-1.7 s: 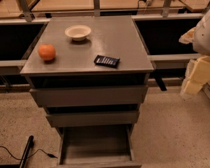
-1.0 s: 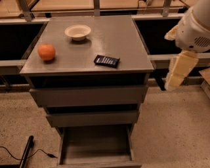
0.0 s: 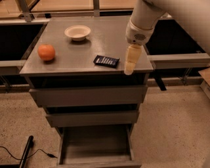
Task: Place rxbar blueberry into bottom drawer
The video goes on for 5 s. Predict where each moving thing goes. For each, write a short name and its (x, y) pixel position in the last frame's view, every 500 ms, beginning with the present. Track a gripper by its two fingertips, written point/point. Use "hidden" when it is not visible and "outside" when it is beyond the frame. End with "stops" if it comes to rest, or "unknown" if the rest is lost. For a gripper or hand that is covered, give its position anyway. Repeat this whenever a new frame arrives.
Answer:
dark blue rxbar snack bar: (107, 62) (107, 62) (107, 62) (106, 62) (106, 62) (105, 65) (105, 65) (105, 66) (106, 78) (103, 87) (100, 107)
robot gripper with cream fingers: (128, 73)/(127, 38) (119, 73)/(119, 42) (114, 72)/(114, 47) (110, 70)/(111, 51) (108, 70)/(109, 54) (107, 70)/(108, 59) (108, 71)/(108, 60) (108, 74)/(107, 60) (108, 87)/(107, 70) (105, 96)/(105, 79) (100, 116)/(101, 100)

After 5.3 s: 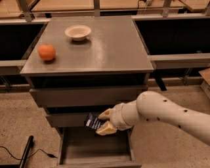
dark blue rxbar snack bar: (97, 124) (98, 124) (101, 126) (103, 131) (106, 135) (107, 136) (108, 136) (106, 139) (105, 141) (106, 143) (106, 143)
robot gripper with cream fingers: (97, 132)/(99, 117) (98, 132)/(100, 117) (100, 134)/(102, 120) (102, 138)/(104, 125) (104, 142)/(106, 130) (105, 142)/(107, 130) (107, 142)/(107, 131) (105, 144)/(106, 133) (104, 146)/(105, 136) (105, 148)/(106, 138) (105, 149)/(106, 138)

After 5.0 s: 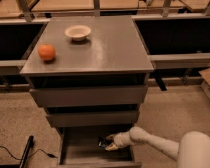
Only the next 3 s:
robot gripper with cream fingers: (105, 149)/(106, 138) (107, 149)/(108, 139) (108, 149)/(109, 139) (108, 149)/(109, 139) (108, 148)/(109, 138) (108, 149)/(110, 135) (110, 157)/(112, 130)

